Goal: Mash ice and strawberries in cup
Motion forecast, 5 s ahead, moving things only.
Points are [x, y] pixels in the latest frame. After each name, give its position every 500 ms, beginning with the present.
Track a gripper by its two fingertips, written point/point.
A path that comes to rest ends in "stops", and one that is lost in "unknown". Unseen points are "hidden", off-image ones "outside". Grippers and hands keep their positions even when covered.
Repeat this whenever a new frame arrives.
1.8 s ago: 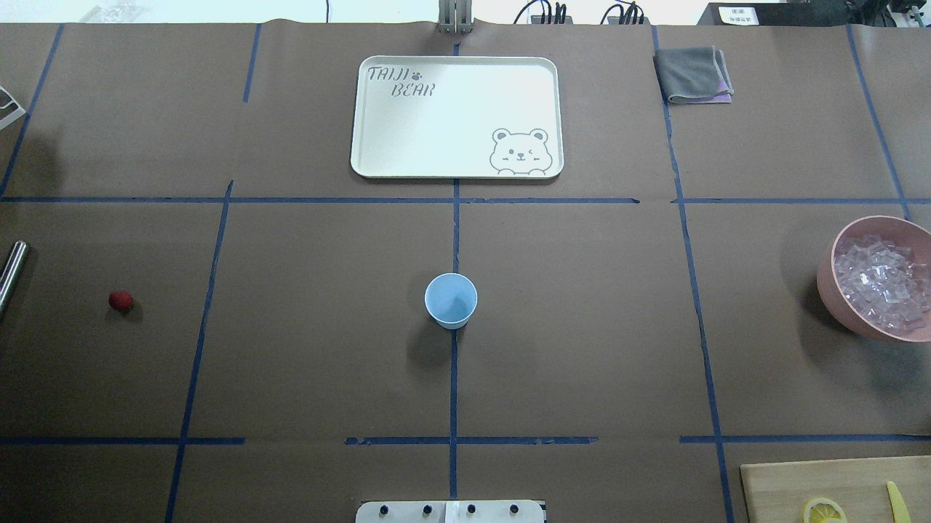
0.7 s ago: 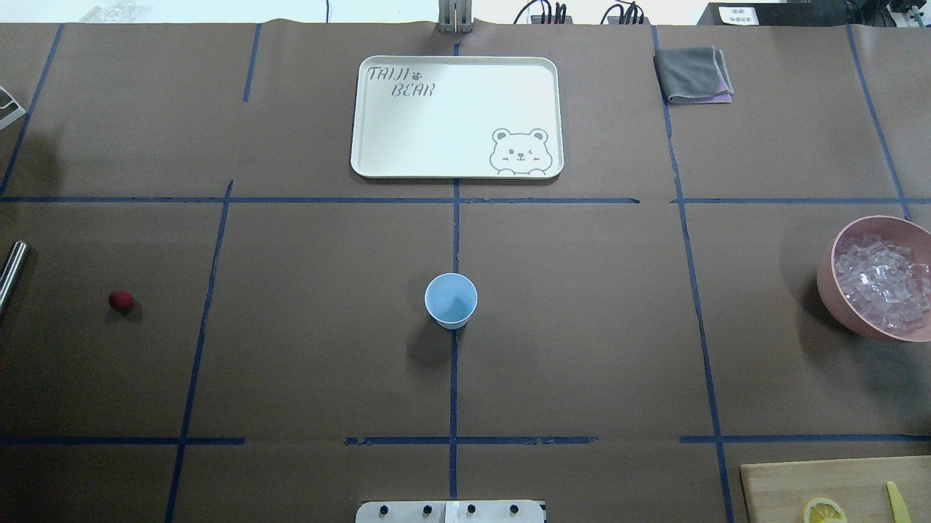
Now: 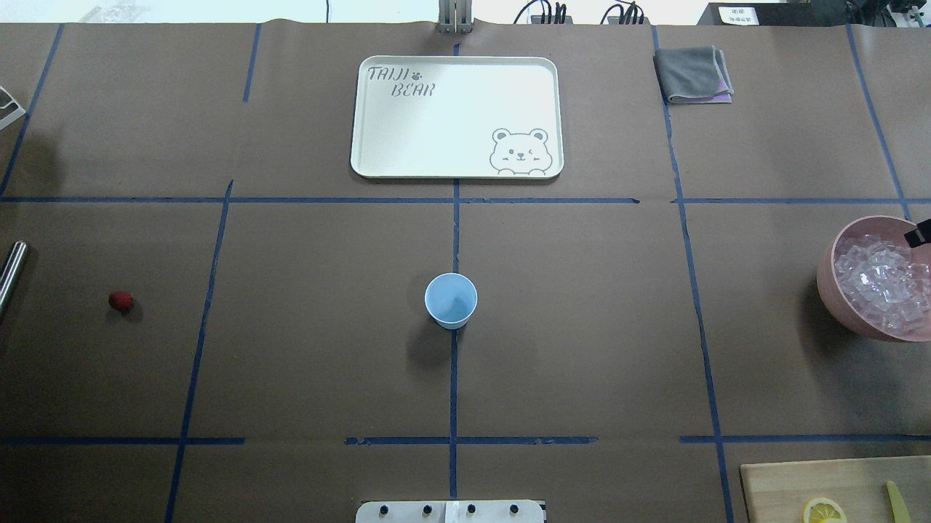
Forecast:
clear ice cube: [864, 276] [864, 276] [864, 276] [864, 276] [864, 276] [864, 271] [860, 246] [789, 234] [710, 227] [592, 250] [523, 264]
robot's right gripper: [877, 251]/[926, 237] [842, 266]/[886, 252] [846, 273]/[884, 260] [851, 278]/[884, 266] [855, 279]/[880, 270] [860, 275]/[872, 271] [857, 244]/[869, 240] [817, 210]/[830, 206] [693, 223]/[707, 220] [577, 247]/[593, 247] [490, 263]/[505, 263]

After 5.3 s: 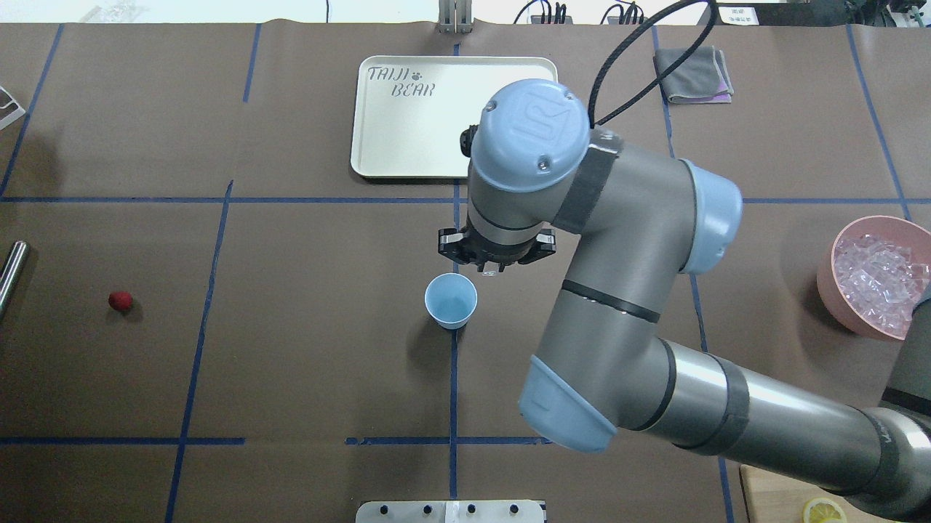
clear ice cube: [490, 269] [456, 290] [449, 301] [442, 308] stops
robot's right gripper: [458, 272]/[473, 272] [445, 288]/[459, 288] [438, 295]/[464, 295] [419, 294]/[479, 293] [442, 276]/[499, 274] [571, 246]/[628, 236] [699, 234]/[752, 217] [821, 248]/[870, 229] [869, 259]/[916, 243] [860, 252]/[907, 242] [859, 257]/[905, 248]

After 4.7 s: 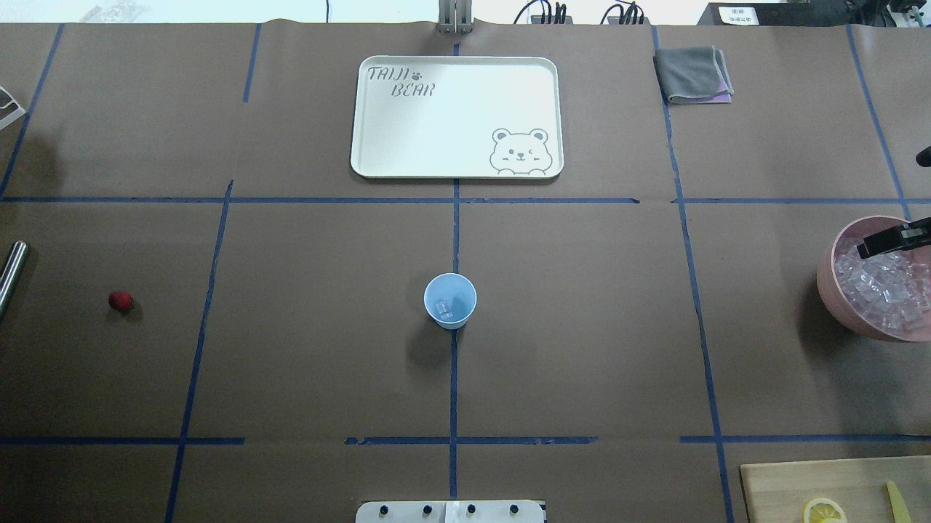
clear ice cube: [879, 266] [879, 266] [879, 266] [879, 262] [883, 245] [825, 234] [716, 229] [562, 261] [463, 282] [449, 294] [449, 300]
robot's right gripper: [858, 253]/[905, 245] [860, 260]/[905, 251] [867, 264]/[901, 257] [878, 266]/[895, 263] [878, 235]/[897, 233] [850, 192]/[872, 190] [711, 218]/[732, 217] [543, 261]/[565, 262] [449, 273]/[471, 276] [434, 285]/[454, 288] [435, 293]/[455, 294]

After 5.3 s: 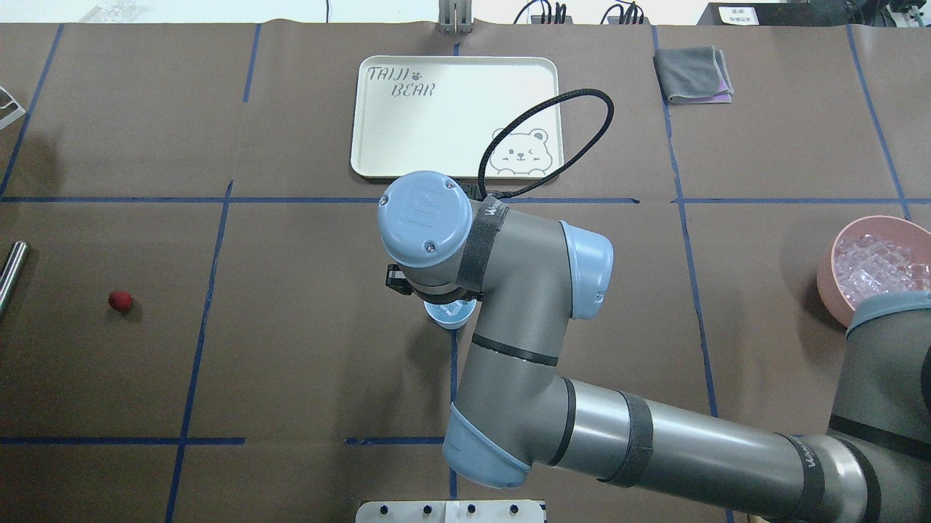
clear ice cube: [883, 295] [883, 295] [883, 295] [883, 295] [883, 295] [883, 295] [883, 295] [883, 295] [883, 295] [888, 289] [904, 258]
robot's right gripper: [426, 293]/[464, 296] [417, 280]/[478, 286] [510, 243]/[572, 243] [671, 224]/[730, 211] [802, 244]/[856, 225] [857, 271]/[907, 250] [867, 287]/[914, 267] [873, 296]/[918, 278] [873, 293]/[904, 281] [880, 287]/[892, 282] [898, 248]/[912, 244]

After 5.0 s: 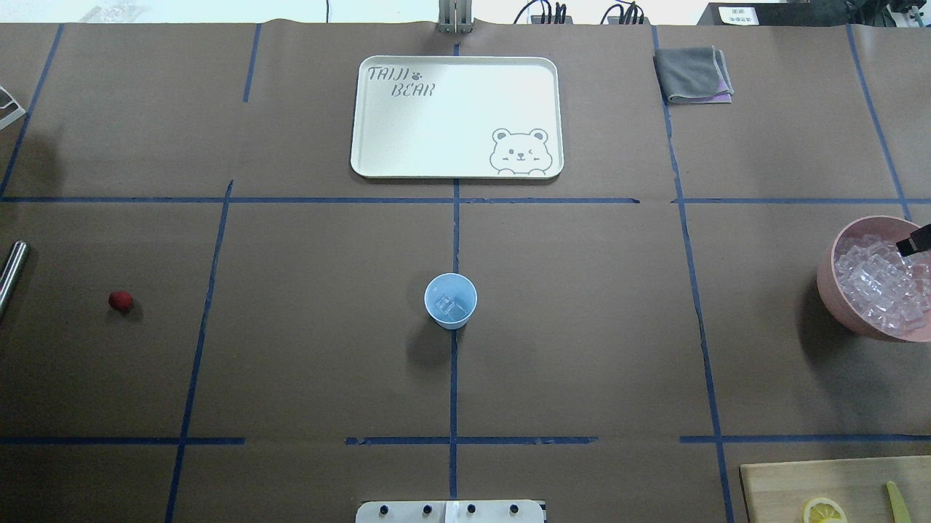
clear ice cube: [905, 257] [895, 225] [809, 209] [612, 243] [483, 276] [460, 288] [458, 295] [457, 300] stops
robot's right gripper: [898, 247]/[912, 243] [870, 206]/[885, 203] [741, 205]/[757, 203] [588, 236]/[605, 236] [470, 265]/[486, 266] [435, 280]/[451, 282] [436, 283]/[454, 285] [416, 280]/[475, 286] [447, 243]/[510, 249] [611, 198]/[673, 193] [821, 205]/[876, 184]

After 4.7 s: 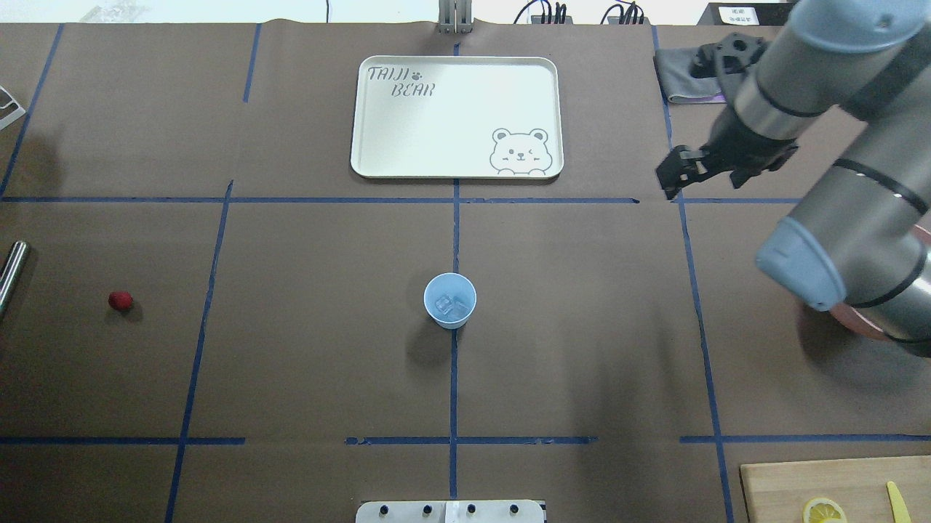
robot's left gripper: outside outside outside outside outside outside [5, 248]/[58, 252] [75, 278]/[126, 281] [90, 286]/[141, 290] [91, 291]/[143, 295] [111, 294]/[133, 296]
robot's right gripper: [705, 195]/[764, 182] [923, 219]/outside outside outside stops

